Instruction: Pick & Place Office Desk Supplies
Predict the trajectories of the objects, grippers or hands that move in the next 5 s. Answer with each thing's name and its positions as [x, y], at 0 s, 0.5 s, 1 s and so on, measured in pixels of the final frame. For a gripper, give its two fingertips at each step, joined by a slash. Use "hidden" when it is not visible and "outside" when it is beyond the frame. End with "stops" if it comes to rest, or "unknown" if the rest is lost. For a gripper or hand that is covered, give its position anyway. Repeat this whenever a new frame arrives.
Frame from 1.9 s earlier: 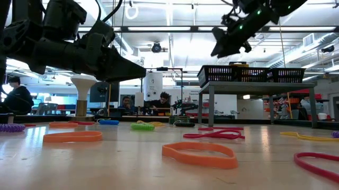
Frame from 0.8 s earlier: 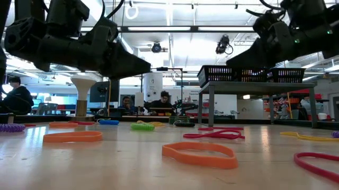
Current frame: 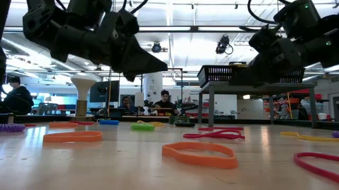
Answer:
green spiral hair tie: [142, 127] [142, 127] [142, 127] [142, 127] [142, 127] [142, 127] [150, 124] [164, 114] [169, 104] [173, 94] [187, 86]
robot's left gripper: [166, 66]/[166, 66] [166, 84]/[167, 83] [159, 95]/[160, 94] [154, 100]/[154, 100] [157, 95]/[157, 94] [143, 123]/[143, 125] [144, 128]/[144, 128] [171, 92]/[171, 92] [175, 81]/[175, 81] [175, 82]/[174, 81] [171, 74]/[172, 72]
robot's right gripper: [229, 82]/[229, 82] [226, 85]/[226, 85] [226, 85]/[226, 85] [226, 85]/[226, 85] [226, 85]/[226, 85] [226, 85]/[226, 85] [226, 86]/[226, 86] [231, 83]/[228, 84] [195, 85]/[190, 82] [178, 85]/[176, 83] [189, 85]/[189, 85]

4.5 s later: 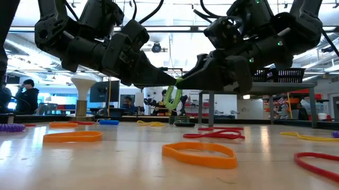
green spiral hair tie: [173, 94] [187, 86] [229, 48] [255, 39] [267, 58] [273, 70] hidden hidden hidden hidden hidden
robot's left gripper: [175, 82]/[174, 81] [171, 74]/[172, 72] [167, 77]/[166, 76] [150, 80]/[150, 77] [150, 80]/[150, 78] [150, 80]/[150, 78] [149, 81]/[150, 79] [149, 83]/[149, 81] stops
robot's right gripper: [178, 85]/[176, 83] [189, 85]/[189, 85] [237, 39]/[237, 39] [259, 34]/[260, 34] [274, 56]/[274, 55] [272, 69]/[275, 66] [276, 71]/[281, 67] [263, 65]/[263, 65] [278, 85]/[277, 85] [310, 122]/[296, 118] [336, 124]/[321, 125]

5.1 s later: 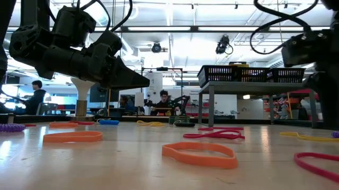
yellow rubber band: [312, 137] [312, 137] [314, 130] [283, 92] [211, 44] [217, 65] hidden hidden hidden hidden hidden
robot's left gripper: [149, 84]/[149, 82] [149, 84]/[149, 82] [149, 83]/[149, 81] [149, 83]/[149, 81] [149, 83]/[149, 81] [149, 83]/[149, 81] [149, 83]/[149, 81] [149, 83]/[149, 81] [149, 83]/[149, 81] [156, 74]/[157, 72] [158, 72]/[159, 68]
robot's right gripper: outside/[329, 126] outside/[329, 141] [328, 138]/[326, 138] [274, 84]/[274, 84] [211, 39]/[211, 39] [214, 61]/[214, 61] [213, 66]/[215, 66] [220, 52]/[221, 52] [201, 49]/[201, 49] [200, 55]/[200, 55] [214, 71]/[214, 71]

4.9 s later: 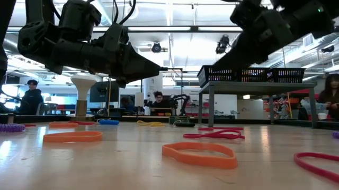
purple spiral hair tie: [10, 128] [10, 128] [10, 128] [10, 128] [10, 128] [10, 128] [14, 126] [53, 112] [156, 79] [181, 80] [188, 83]
robot's left gripper: [158, 72]/[159, 68] [163, 73]/[163, 67] [110, 92]/[109, 91] outside outside outside outside [59, 111]/[59, 111] [162, 64]/[162, 63] [184, 70]/[184, 70] [178, 58]/[176, 52]
robot's right gripper: [212, 68]/[212, 68] [213, 69]/[213, 69] [214, 69]/[214, 70] [214, 70]/[214, 70] [214, 70]/[214, 70] [214, 70]/[214, 70] [214, 70]/[214, 70] [212, 67]/[212, 68] [207, 69]/[203, 70] [186, 74]/[181, 72] [187, 76]/[186, 76]

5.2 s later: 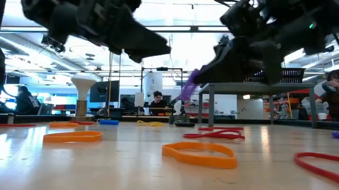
purple spiral hair tie: [190, 85] [245, 48] [275, 56] hidden hidden hidden hidden hidden hidden hidden hidden
robot's left gripper: [170, 52]/[166, 46] [146, 64]/[146, 62] [149, 64]/[149, 61] [148, 65]/[149, 62] [148, 69]/[148, 66] [158, 80]/[159, 77] [147, 81]/[146, 80] [132, 68]/[131, 67] [144, 72]/[144, 72] [149, 70]/[150, 69] [149, 70]/[150, 69]
robot's right gripper: [194, 78]/[193, 78] [250, 40]/[250, 40] [276, 52]/[277, 52] [279, 67]/[282, 65] [271, 61]/[273, 60] [247, 39]/[247, 39] [260, 69]/[260, 69] [229, 80]/[220, 83] [200, 116]/[194, 114] [208, 136]/[205, 129] [214, 138]/[211, 136]

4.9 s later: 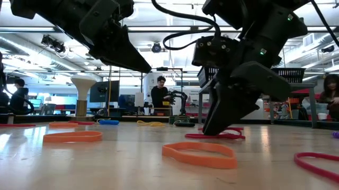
red rubber band: [215, 135] [224, 110] [227, 27] hidden hidden hidden hidden hidden hidden hidden hidden
robot's left gripper: [149, 70]/[150, 69] [151, 68]/[152, 67] [153, 65]/[154, 64] [153, 64]/[154, 63] [153, 64]/[154, 63] [154, 63]/[155, 62] [154, 62]/[155, 61] [156, 60]/[157, 58] [157, 59]/[158, 57] [162, 58]/[163, 56] [136, 68]/[134, 67]
robot's right gripper: [213, 139]/[210, 135] [224, 97]/[224, 97] [226, 22]/[226, 22] [220, 48]/[220, 48] [216, 69]/[217, 69] [213, 65]/[219, 63] [229, 54]/[231, 54] [243, 55]/[243, 55] [264, 60]/[264, 60] [262, 65]/[261, 65] [249, 60]/[248, 60]

